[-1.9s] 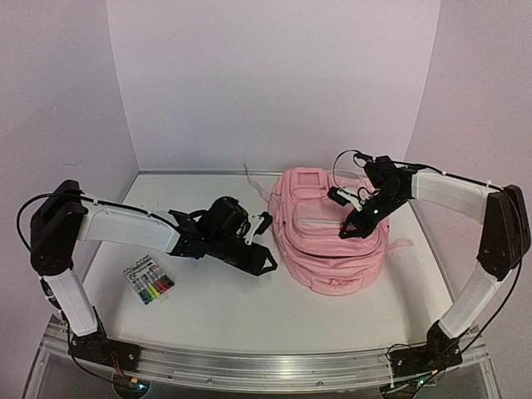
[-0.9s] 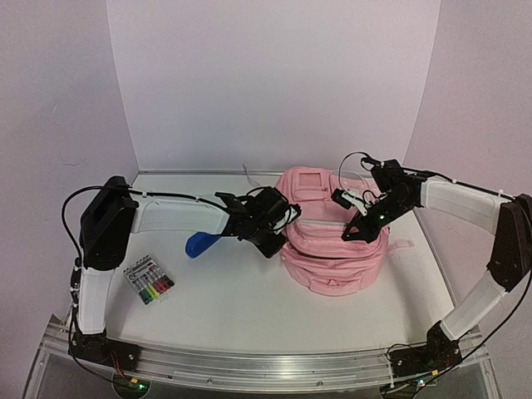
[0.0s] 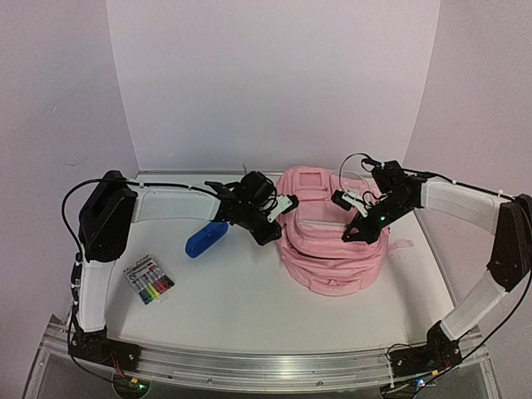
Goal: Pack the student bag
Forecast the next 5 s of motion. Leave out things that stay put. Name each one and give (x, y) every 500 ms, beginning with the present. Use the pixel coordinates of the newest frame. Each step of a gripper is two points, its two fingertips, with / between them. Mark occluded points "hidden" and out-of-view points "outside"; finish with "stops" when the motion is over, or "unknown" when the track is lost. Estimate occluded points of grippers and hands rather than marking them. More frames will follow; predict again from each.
robot's left gripper: (272, 229)/(278, 237) (276, 224)/(281, 229) (278, 225)/(284, 234) (284, 234)/(285, 235) (291, 258)/(292, 259) (300, 260)/(301, 261) (299, 258)/(301, 259) (309, 252)/(310, 253) (306, 257)/(307, 258) (321, 258)/(322, 259) (332, 261)/(339, 277)
robot's right gripper: (344, 238)/(344, 237) (344, 238)/(344, 238) (345, 238)/(345, 238) (345, 239)/(345, 239) (345, 239)/(345, 239) (338, 238)/(338, 238) (313, 233)/(314, 233) (310, 223)/(310, 223) (308, 225)/(308, 225) (307, 223)/(307, 223) (305, 218)/(306, 218)

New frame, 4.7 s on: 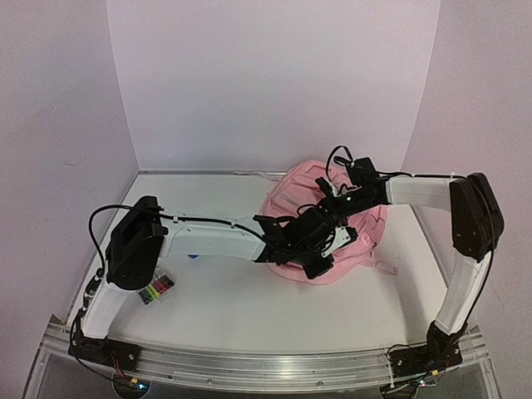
pink backpack: (323, 224) (325, 227) (327, 231) stops
robot's left gripper: (327, 257)/(330, 264) (315, 247)/(326, 265) (297, 235)/(306, 254) (306, 241)/(313, 260) (306, 241)/(314, 261) (306, 242)/(314, 261) (307, 245)/(314, 263) (312, 255)/(312, 255) (291, 263)/(291, 263) (294, 254)/(299, 270) (331, 248)/(335, 266)
robot's right gripper: (306, 221)/(306, 221) (310, 221)/(310, 221) (331, 237)/(335, 230) (373, 262)/(376, 250) (369, 266)/(373, 258) (366, 267)/(370, 260) (362, 272)/(364, 267) (366, 269)/(366, 269) (379, 255)/(380, 255) (379, 248)/(379, 248) (377, 249)/(377, 249)

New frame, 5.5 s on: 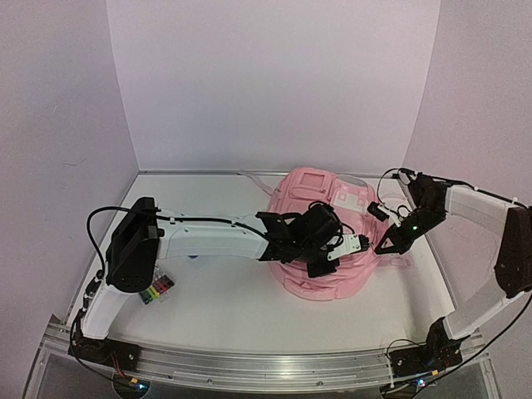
pink backpack: (327, 234) (326, 234) (325, 234) (323, 236) (320, 238) (319, 238) (318, 238) (313, 238) (314, 234) (314, 229) (314, 227)
robot's left gripper: (335, 256)/(336, 264) (332, 260)/(333, 273) (333, 262)/(333, 263) (321, 264)/(321, 265) (316, 265)/(316, 266) (322, 252)/(327, 269) (343, 240)/(349, 257) (280, 254)/(295, 263) (250, 237)/(265, 239) (253, 221)/(272, 224) (281, 252)/(300, 254)
robot's right gripper: (376, 251)/(376, 250) (376, 251)/(376, 251) (376, 251)/(376, 251) (378, 241)/(378, 241) (380, 237)/(382, 235) (381, 228)/(385, 222) (364, 217)/(371, 219) (339, 243)/(347, 244) (317, 256)/(325, 255) (332, 217)/(342, 216) (322, 226)/(331, 227)

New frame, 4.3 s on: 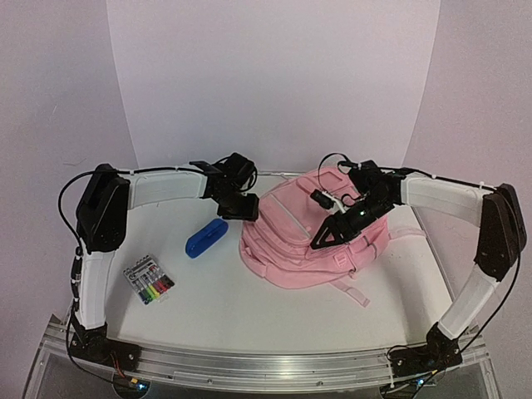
pink backpack: (314, 229) (314, 227) (314, 225) (314, 224) (313, 224) (313, 226) (315, 230) (327, 235) stops
robot's left gripper: (242, 217)/(258, 218) (288, 247)/(308, 252) (265, 242)/(283, 242) (282, 246)/(300, 251) (275, 239)/(289, 241) (272, 243)/(273, 243) (276, 252)/(277, 253) (293, 250)/(294, 250) (305, 252)/(306, 252) stops
robot's right gripper: (313, 245)/(321, 243) (329, 220)/(340, 220) (313, 225)/(320, 226) (309, 223)/(314, 225) (309, 224)/(313, 226) (311, 226)/(311, 226) (331, 235)/(331, 235) (354, 235)/(356, 231) (355, 236)/(358, 221) (326, 246)/(329, 229) (323, 251)/(325, 242)

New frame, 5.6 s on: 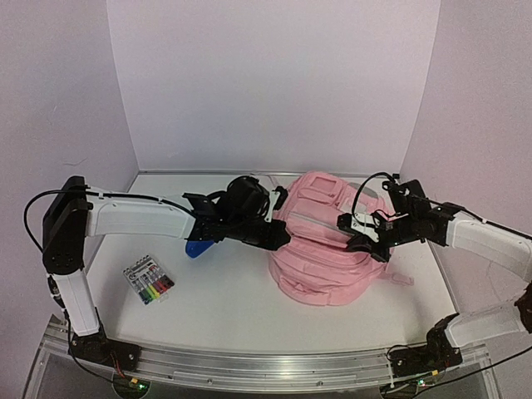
pack of colored markers: (149, 279) (149, 279) (149, 279) (149, 279) (149, 279) (149, 279) (149, 279) (149, 279) (149, 279) (162, 276) (211, 261)
blue pencil case: (206, 238) (206, 238) (206, 238) (206, 238) (206, 238) (206, 238) (206, 238) (206, 238) (206, 238) (212, 235) (233, 224)
robot's left gripper: (287, 239)/(287, 240) (293, 248)/(294, 249) (293, 249)/(294, 250) (279, 230)/(280, 230) (270, 210)/(283, 211) (186, 240)/(220, 220) (133, 297)/(163, 274) (111, 308)/(135, 282) (139, 298)/(161, 272) (133, 291)/(158, 271) (182, 264)/(210, 255)
robot's right gripper: (349, 245)/(349, 245) (349, 251)/(351, 233) (332, 249)/(332, 245) (339, 243)/(339, 242) (335, 240)/(335, 239) (322, 245)/(330, 227) (313, 232)/(325, 210) (310, 224)/(323, 204) (310, 229)/(323, 210) (309, 232)/(320, 215) (305, 246)/(315, 234)

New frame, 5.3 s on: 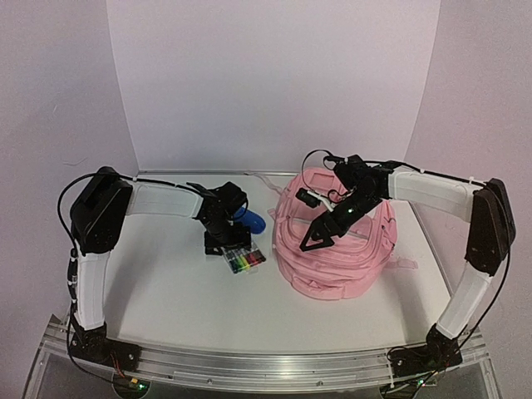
robot's left gripper: (222, 256)/(249, 251) (217, 267)/(245, 259) (206, 274)/(230, 256) (207, 271)/(227, 252) (201, 273)/(218, 254) (199, 272)/(219, 253) (212, 265)/(230, 246) (227, 254)/(234, 246) (230, 246)/(235, 241) (225, 258)/(232, 248) (223, 258)/(227, 250)
robot's right gripper: (302, 248)/(312, 239) (261, 237)/(277, 230) (241, 243)/(262, 238) (241, 246)/(261, 242) (240, 248)/(263, 242) (248, 247)/(274, 240) (242, 253)/(263, 251) (245, 255)/(260, 255) (246, 254)/(260, 257) (245, 255)/(259, 258) (248, 259)/(255, 262)

